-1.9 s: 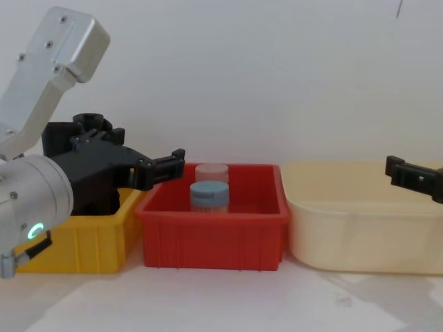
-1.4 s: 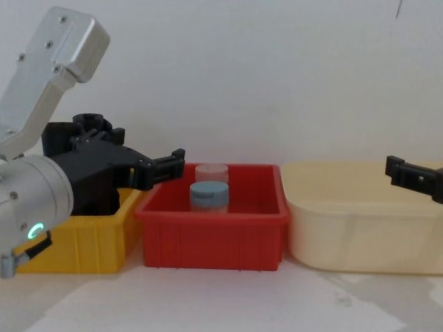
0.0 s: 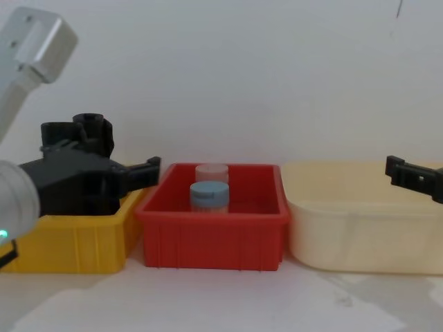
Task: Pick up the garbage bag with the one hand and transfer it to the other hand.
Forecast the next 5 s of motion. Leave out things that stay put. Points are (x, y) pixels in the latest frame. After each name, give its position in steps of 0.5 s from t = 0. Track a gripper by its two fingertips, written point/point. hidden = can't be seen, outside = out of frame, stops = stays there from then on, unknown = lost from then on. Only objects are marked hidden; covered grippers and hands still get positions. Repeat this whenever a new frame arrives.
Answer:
black garbage bag roll: (68, 187) (68, 187) (68, 187) (68, 187) (69, 187) (73, 185) (78, 157) (100, 74) (161, 28) (218, 31) (271, 42)
left gripper: (156, 172)/(94, 147) (128, 170)/(66, 149) (100, 168)/(38, 150) (87, 164)/(27, 149) (92, 158)/(47, 146) (90, 152)/(65, 144) (93, 127)/(72, 119) (113, 37)/(93, 35) (174, 3)/(152, 3) (230, 0)/(207, 0) (281, 0)/(259, 0)
right gripper: (389, 169)/(442, 154) (389, 169)/(442, 154) (389, 169)/(442, 154) (389, 169)/(442, 154) (389, 169)/(442, 154) (389, 169)/(442, 154) (389, 169)/(442, 154) (389, 169)/(442, 154) (384, 162)/(442, 147) (350, 141)/(410, 128) (310, 117)/(368, 106)

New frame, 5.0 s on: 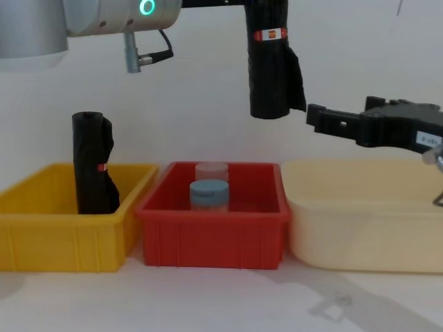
black garbage bag roll: (271, 42) (282, 44) (284, 44) (286, 44) (287, 44) (287, 44) (287, 44) (285, 44) (281, 44) (296, 48) (326, 58)
left gripper: (281, 0)/(259, 0) (293, 0)/(271, 0) (295, 0)/(273, 0) (297, 0)/(275, 0) (298, 0)/(276, 0) (298, 0)/(276, 0) (298, 0)/(276, 0) (300, 0)/(274, 0) (303, 0)/(271, 0) (288, 0)/(255, 0) (263, 0)/(234, 1)
right gripper: (310, 117)/(368, 106) (293, 113)/(348, 100) (284, 107)/(340, 95) (275, 101)/(331, 90) (267, 95)/(323, 85) (258, 92)/(312, 83) (250, 89)/(302, 82) (250, 87)/(290, 81) (255, 85)/(278, 82) (272, 88)/(290, 85) (303, 96)/(319, 94)

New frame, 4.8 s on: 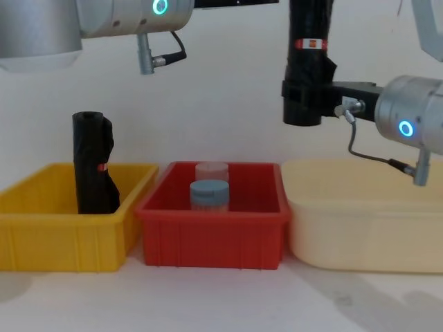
black garbage bag roll: (308, 51) (354, 68) (391, 130) (404, 186) (398, 185) stops
left gripper: (277, 0)/(244, 0) (242, 0)/(219, 2) (213, 9)/(184, 14) (188, 19)/(158, 24) (180, 22)/(152, 26) stops
right gripper: (284, 90)/(301, 88) (331, 106)/(345, 102) (370, 125)/(393, 121) (373, 123)/(406, 120) (375, 79)/(411, 80) (343, 52)/(384, 53) (264, 66)/(307, 63) (221, 93)/(261, 87) (177, 120)/(215, 110) (139, 145)/(176, 131) (138, 149)/(172, 136)

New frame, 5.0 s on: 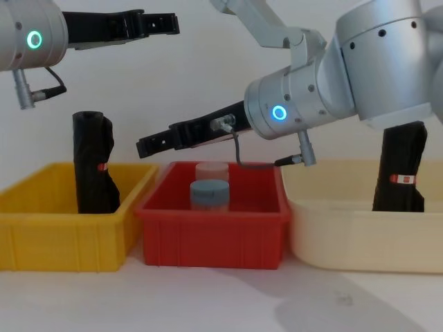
toothpick jar with blue lid: (209, 214) (209, 214) (209, 214) (210, 207) (211, 195) (214, 174) (251, 106) (294, 91) (303, 136) (311, 181) (315, 199)
right gripper: (138, 149)/(172, 136) (157, 167)/(188, 153) (173, 184)/(199, 168) (182, 184)/(203, 169) (186, 170)/(202, 161) (192, 147)/(203, 142) (230, 80)/(240, 78) (273, 56)/(285, 55) (272, 58)/(294, 56) (271, 61)/(302, 58) (260, 66)/(297, 62)

